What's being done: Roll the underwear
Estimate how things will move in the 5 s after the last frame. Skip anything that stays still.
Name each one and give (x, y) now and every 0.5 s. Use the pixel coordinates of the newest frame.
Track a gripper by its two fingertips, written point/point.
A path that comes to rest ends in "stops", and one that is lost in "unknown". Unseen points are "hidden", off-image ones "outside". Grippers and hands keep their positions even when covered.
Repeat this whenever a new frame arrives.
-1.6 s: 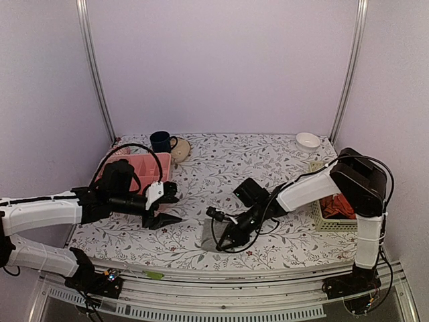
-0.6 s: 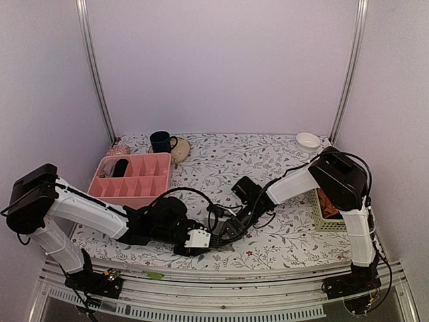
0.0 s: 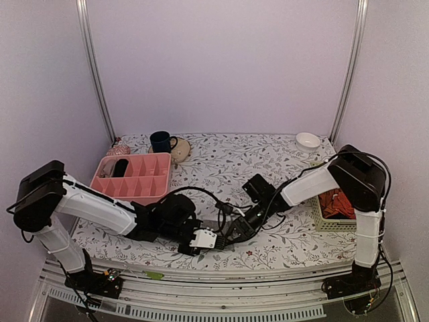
gray underwear: (217, 235) (217, 235) (218, 235) (218, 236) (216, 241) (214, 244) (213, 243) (212, 243) (214, 244) (215, 237) (216, 234)
robot's left gripper: (214, 244)/(213, 246) (215, 237)/(214, 238) (216, 235)/(216, 236) (216, 235)/(215, 236) (210, 232)/(209, 236) (192, 206)/(193, 215) (194, 230)/(193, 244) (207, 237)/(205, 251) (211, 243)/(210, 248) (210, 234)/(210, 237) (213, 231)/(213, 232)
robot's right gripper: (223, 243)/(225, 242) (248, 227)/(253, 218) (227, 246)/(230, 230) (217, 246)/(218, 232) (215, 240)/(215, 238) (214, 247)/(214, 245) (212, 242)/(212, 242) (212, 242)/(213, 242) (217, 240)/(218, 240) (239, 223)/(243, 215) (224, 242)/(228, 226)

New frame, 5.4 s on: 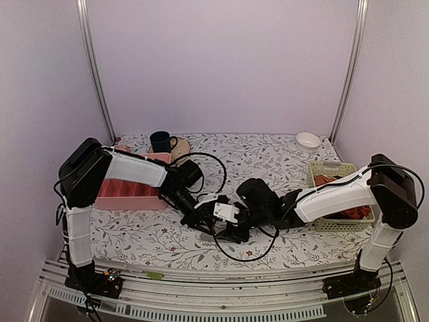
gray underwear: (216, 234) (216, 233) (216, 234) (218, 232) (218, 233) (218, 233) (214, 231) (211, 230) (183, 181) (119, 143) (118, 152)
robot's left gripper: (213, 231)/(213, 233) (210, 231)/(208, 235) (195, 206)/(194, 218) (195, 214)/(195, 237) (211, 221)/(210, 241) (219, 224)/(216, 240) (218, 229)/(216, 239) (208, 227)/(208, 235) (178, 174)/(181, 180) (111, 144)/(117, 146) (110, 156)/(116, 158)
robot's right gripper: (215, 237)/(218, 220) (213, 238)/(214, 234) (217, 235)/(218, 232) (221, 231)/(221, 231) (221, 228)/(221, 229) (221, 228)/(221, 229) (227, 225)/(228, 226) (247, 203)/(250, 204) (246, 197)/(252, 198) (246, 190)/(254, 191) (245, 189)/(255, 190)

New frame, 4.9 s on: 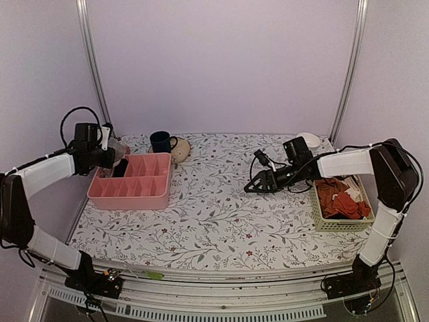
gray underwear: (116, 150) (131, 166) (138, 160) (136, 161) (133, 164) (131, 152) (122, 154) (135, 163) (133, 167) (129, 168) (128, 168)
robot's left gripper: (107, 154)/(113, 155) (125, 167)/(130, 169) (135, 164)/(140, 167) (132, 165)/(137, 166) (125, 169)/(130, 169) (123, 156)/(128, 156) (114, 154)/(119, 155) (127, 160)/(132, 163) (132, 162)/(137, 165) (128, 165)/(133, 166) (127, 171)/(132, 171)

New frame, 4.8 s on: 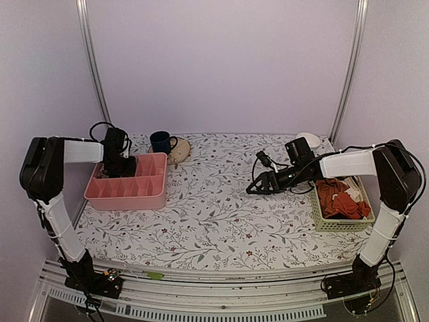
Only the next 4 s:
robot's left gripper: (126, 170)/(132, 170) (127, 171)/(132, 171) (126, 170)/(133, 170) (122, 166)/(135, 165) (123, 157)/(133, 157) (125, 162)/(136, 162) (127, 164)/(139, 164) (118, 150)/(133, 150) (121, 130)/(141, 130)
robot's right gripper: (248, 191)/(258, 190) (248, 191)/(258, 191) (248, 191)/(258, 191) (248, 191)/(258, 191) (248, 191)/(258, 191) (248, 191)/(258, 191) (248, 191)/(259, 192) (247, 189)/(258, 189) (247, 159)/(258, 159)

